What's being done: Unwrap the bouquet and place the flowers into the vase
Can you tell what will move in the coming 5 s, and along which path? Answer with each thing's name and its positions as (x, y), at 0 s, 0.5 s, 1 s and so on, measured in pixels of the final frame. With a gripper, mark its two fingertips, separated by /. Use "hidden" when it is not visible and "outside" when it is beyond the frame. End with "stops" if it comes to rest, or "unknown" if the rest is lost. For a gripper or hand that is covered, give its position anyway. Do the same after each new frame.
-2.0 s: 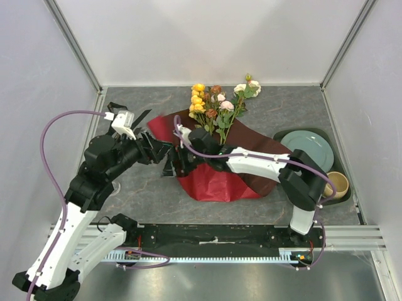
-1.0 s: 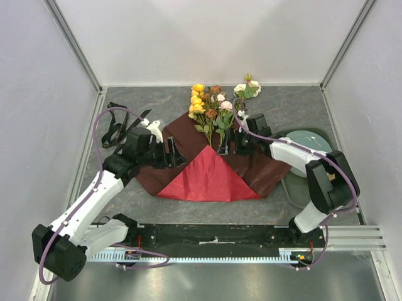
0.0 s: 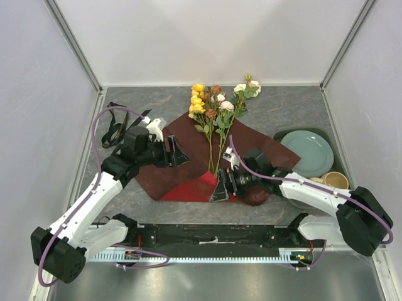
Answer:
maroon and red wrapping paper: (212, 159) (212, 159) (211, 161) (210, 167) (210, 175) stops
pink rose stem: (222, 128) (222, 128) (222, 128) (222, 128) (222, 128) (222, 128) (222, 128) (221, 128) (225, 114) (217, 119) (203, 125)
robot's left gripper: (175, 159)/(187, 159) (185, 178)/(194, 180) (192, 193)/(199, 196) (192, 203)/(199, 205) (191, 180)/(203, 182) (188, 175)/(200, 177) (185, 174)/(198, 176) (185, 174)/(198, 176) (185, 173)/(198, 175) (187, 168)/(200, 170) (192, 151)/(201, 152)
robot's right gripper: (210, 200)/(221, 198) (217, 208)/(227, 204) (218, 179)/(234, 178) (215, 178)/(230, 176) (213, 195)/(227, 194) (222, 141)/(226, 142) (220, 138)/(224, 138) (221, 141)/(222, 141) (227, 127)/(228, 127) (224, 135)/(225, 135) (208, 149)/(208, 149)

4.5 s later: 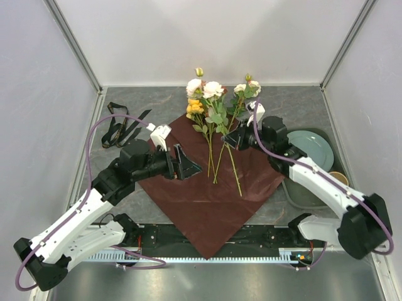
pink rose stem: (216, 119) (202, 125) (189, 132) (181, 135) (144, 121) (50, 104) (50, 109) (50, 114) (53, 121) (61, 135) (73, 149)
robot's left gripper: (188, 166)/(201, 168) (193, 150)/(201, 150) (189, 140)/(196, 139) (189, 134)/(190, 134) (155, 118)/(155, 118) (55, 100)/(55, 100) (40, 112)/(40, 112) (51, 116)/(51, 116) (60, 118)/(60, 118) (63, 130)/(63, 130) (73, 144)/(73, 144)
robot's right gripper: (222, 138)/(223, 138) (206, 151)/(206, 151) (201, 159)/(201, 159) (198, 166)/(198, 166) (200, 160)/(215, 148) (202, 163)/(218, 152) stops

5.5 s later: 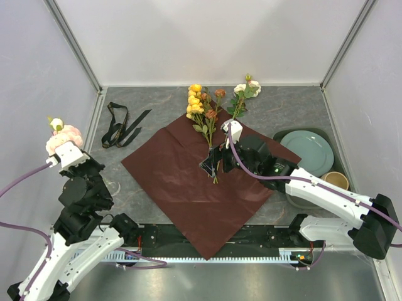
pink rose stem: (77, 154) (75, 155) (73, 155) (71, 154) (70, 153) (71, 155) (59, 161) (55, 158) stops
cream white rose stem: (236, 115) (236, 115) (236, 115) (236, 115) (236, 115) (236, 115) (236, 115) (236, 115) (237, 115) (241, 113) (218, 118)
robot's left gripper: (79, 149)/(79, 149) (71, 156)/(83, 148) (63, 156)/(84, 144) (70, 150)/(89, 141) (59, 139)/(82, 132) (137, 133)/(156, 137) (151, 144)/(167, 149) (149, 146)/(164, 151) (149, 146)/(164, 152) (176, 156)/(190, 159) (192, 152)/(203, 153)
robot's right gripper: (200, 165)/(216, 154) (200, 165)/(216, 155) (199, 166)/(215, 157) (199, 167)/(215, 157) (201, 167)/(218, 158) (223, 151)/(241, 153) (223, 136)/(233, 138) (226, 134)/(230, 136) (229, 133)/(229, 133) (240, 137)/(240, 137) (228, 150)/(228, 150)

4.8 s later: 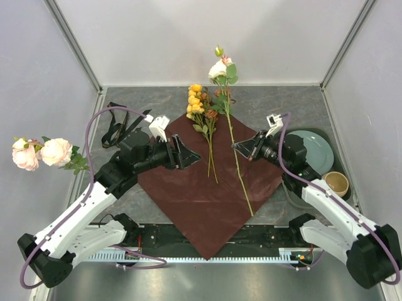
cream white rose stem: (229, 113) (195, 128) (185, 132) (177, 126) (100, 108) (22, 107) (24, 103) (15, 116) (10, 123) (18, 114) (29, 101)
robot's left gripper: (188, 156)/(200, 157) (195, 145)/(205, 144) (185, 135)/(191, 134) (187, 134)/(187, 134) (137, 109)/(137, 109) (42, 108)/(42, 108) (45, 99)/(45, 99) (18, 112)/(18, 112) (14, 115)/(14, 115) (23, 113)/(23, 113) (39, 109)/(39, 109)
robot's right gripper: (233, 145)/(233, 145) (212, 165)/(212, 165) (205, 170)/(205, 170) (201, 172)/(201, 171) (204, 163)/(219, 153) (202, 164)/(218, 156) (201, 164)/(217, 157) (198, 164)/(214, 156) stops

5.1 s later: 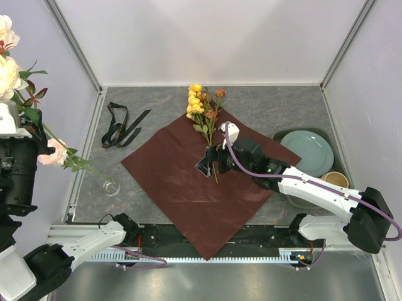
pink rose stem: (55, 157) (55, 157) (53, 155) (54, 154) (55, 153) (55, 152) (56, 151) (58, 149) (52, 150) stops
cream white rose stem: (30, 99) (51, 93) (72, 105) (72, 112) (71, 118) (70, 123) (68, 126) (72, 128) (80, 126) (82, 126) (85, 131)
robot's left gripper: (40, 109)/(40, 109) (61, 111)/(61, 111) (80, 120)/(80, 120) (75, 127)/(75, 127) (80, 132)/(80, 132) (78, 136)/(78, 136) (79, 139)/(79, 139) (77, 142)/(77, 142) (67, 147)/(83, 141) (61, 146)/(82, 140) (61, 155)/(84, 146)

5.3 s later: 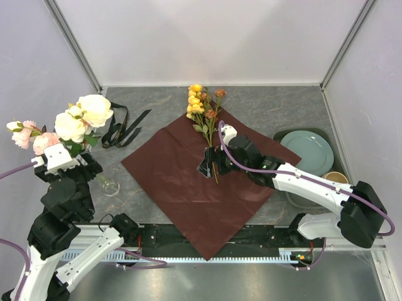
cream white rose stem: (87, 134) (79, 147) (82, 148) (86, 147) (87, 146) (94, 138) (96, 133) (94, 132) (99, 127) (108, 124) (109, 124)
rust orange rose stem: (212, 127) (212, 127) (212, 127) (212, 127) (212, 127) (212, 127) (212, 125) (211, 122) (215, 111) (216, 104) (212, 109)
robot's left gripper: (61, 160)/(86, 150) (56, 169)/(82, 158) (60, 179)/(81, 169) (61, 176)/(73, 173) (125, 154)/(132, 164) (182, 138)/(185, 147) (196, 142)/(200, 146) (196, 145)/(201, 149) (196, 135)/(206, 139) (214, 130)/(222, 132) (209, 129)/(217, 132)
robot's right gripper: (198, 169)/(215, 163) (198, 169)/(215, 162) (198, 169)/(214, 163) (200, 165)/(217, 161) (219, 154)/(227, 154) (208, 145)/(213, 145) (208, 138)/(216, 138) (209, 136)/(212, 136) (219, 115)/(219, 115) (217, 130)/(217, 130) (214, 137)/(214, 137)

